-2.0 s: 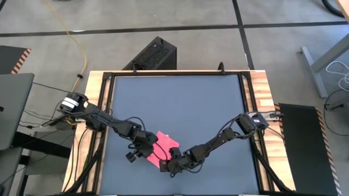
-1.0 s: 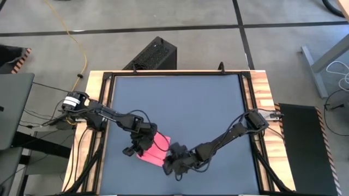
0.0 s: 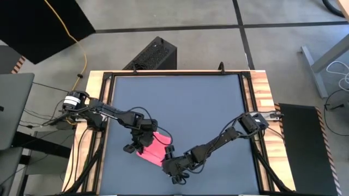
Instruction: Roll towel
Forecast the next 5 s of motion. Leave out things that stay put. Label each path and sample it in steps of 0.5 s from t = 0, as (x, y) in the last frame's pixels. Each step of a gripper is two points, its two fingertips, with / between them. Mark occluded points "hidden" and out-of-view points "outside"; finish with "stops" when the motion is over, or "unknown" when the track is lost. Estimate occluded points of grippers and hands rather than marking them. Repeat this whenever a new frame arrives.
robot's left gripper: (143, 154)/(143, 154) (143, 154)/(143, 154) (141, 154)/(141, 154) (137, 154)/(137, 155) (141, 147)/(140, 148) (145, 149)/(145, 149) (144, 151)/(144, 151) (143, 152)/(143, 152) (148, 144)/(148, 144) (144, 152)/(144, 152) (143, 153)/(143, 153)
robot's right gripper: (162, 171)/(161, 163) (161, 166)/(160, 158) (161, 158)/(161, 158) (161, 160)/(161, 160) (162, 162)/(162, 161) (160, 161)/(161, 160) (159, 158)/(159, 158) (161, 159)/(161, 159) (163, 158)/(163, 158) (161, 154)/(161, 154) (160, 152)/(162, 151)

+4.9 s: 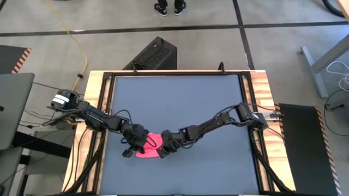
pink towel: (149, 145) (150, 146) (150, 146) (150, 146) (149, 146) (149, 147) (149, 148) (149, 150) (150, 151) stops
robot's left gripper: (143, 153)/(143, 153) (143, 153)/(143, 153) (142, 154)/(142, 154) (142, 154)/(142, 154) (142, 154)/(142, 154) (141, 155)/(141, 155) (141, 153)/(141, 153) (147, 150)/(147, 150) (149, 148)/(149, 148) (149, 146)/(149, 146) (147, 150)/(147, 150)
robot's right gripper: (160, 152)/(161, 151) (161, 155)/(163, 152) (162, 160)/(161, 155) (161, 162)/(160, 157) (160, 159)/(159, 154) (160, 154)/(159, 153) (160, 159)/(160, 159) (159, 162)/(159, 162) (159, 162)/(159, 162) (161, 166)/(161, 166) (160, 165)/(160, 165)

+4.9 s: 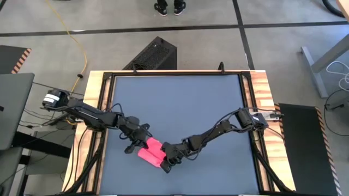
robot's left gripper: (149, 148)/(149, 148) (144, 152)/(141, 156) (144, 147)/(140, 153) (142, 151)/(142, 152) (138, 153)/(138, 153) (142, 149)/(141, 151) (140, 146)/(138, 148) (148, 139)/(146, 142) (145, 149)/(144, 151) (142, 151)/(142, 152) (141, 152)/(141, 152)
robot's right gripper: (161, 166)/(161, 166) (159, 163)/(159, 163) (158, 163)/(158, 163) (157, 161)/(158, 161) (159, 160)/(159, 160) (162, 157)/(162, 157) (163, 156)/(163, 156) (162, 155)/(163, 155) (161, 153)/(161, 153) (159, 151)/(161, 150) (159, 154)/(160, 153)

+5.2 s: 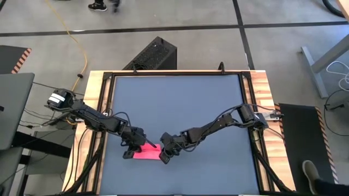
robot's right gripper: (160, 155)/(161, 152) (160, 161)/(163, 153) (159, 163)/(159, 154) (158, 160)/(158, 152) (158, 161)/(157, 154) (156, 159)/(156, 153) (156, 160)/(157, 159) (154, 160)/(155, 159) (153, 160)/(154, 159) (155, 160)/(156, 160) (155, 160)/(158, 159)

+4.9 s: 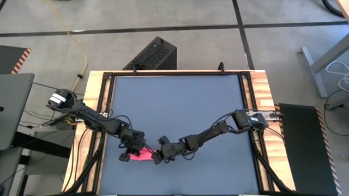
robot's right gripper: (155, 161)/(157, 159) (156, 164)/(159, 163) (154, 164)/(156, 161) (150, 162)/(151, 157) (152, 162)/(152, 154) (152, 159)/(152, 151) (152, 157)/(152, 149) (155, 158)/(156, 150) (152, 157)/(153, 149) (152, 160)/(153, 153) (150, 161)/(152, 153)

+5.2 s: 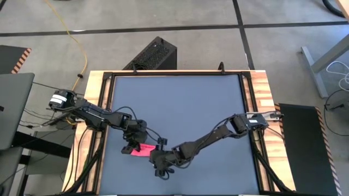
robot's left gripper: (141, 151)/(141, 151) (140, 151)/(140, 151) (139, 151)/(139, 151) (136, 149)/(134, 151) (137, 143)/(136, 145) (138, 150)/(135, 154) (138, 152)/(134, 157) (136, 150)/(132, 155) (136, 147)/(133, 152) (134, 150)/(134, 151) (131, 153)/(131, 153)
robot's right gripper: (150, 161)/(151, 152) (152, 163)/(153, 154) (152, 160)/(154, 152) (153, 160)/(155, 157) (153, 160)/(154, 159) (153, 159)/(153, 159) (153, 159)/(153, 158) (152, 159)/(153, 159) (151, 161)/(152, 160) (150, 165)/(153, 161) (147, 173)/(149, 167)

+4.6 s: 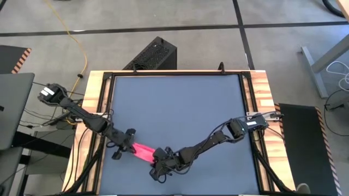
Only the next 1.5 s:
robot's right gripper: (150, 166)/(153, 162) (145, 174)/(147, 167) (148, 163)/(149, 156) (150, 164)/(151, 157)

